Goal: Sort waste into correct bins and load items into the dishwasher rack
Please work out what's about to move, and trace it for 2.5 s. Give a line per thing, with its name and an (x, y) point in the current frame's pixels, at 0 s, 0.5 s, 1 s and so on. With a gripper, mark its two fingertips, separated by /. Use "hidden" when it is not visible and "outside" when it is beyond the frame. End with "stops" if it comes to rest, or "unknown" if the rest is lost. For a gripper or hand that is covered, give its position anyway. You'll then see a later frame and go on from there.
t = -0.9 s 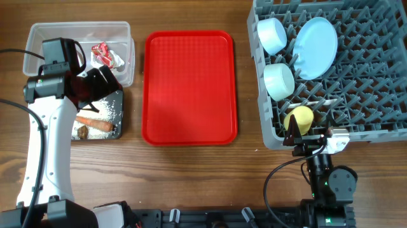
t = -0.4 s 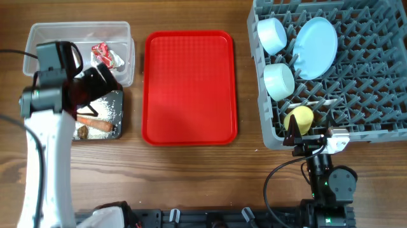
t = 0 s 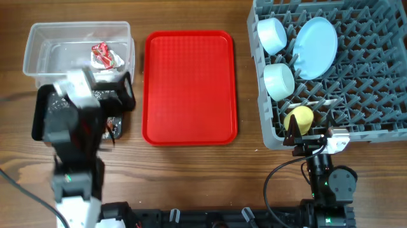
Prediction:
robot's left gripper: (95, 79)/(129, 76) (108, 110)/(141, 113) (116, 118)/(148, 122) stops

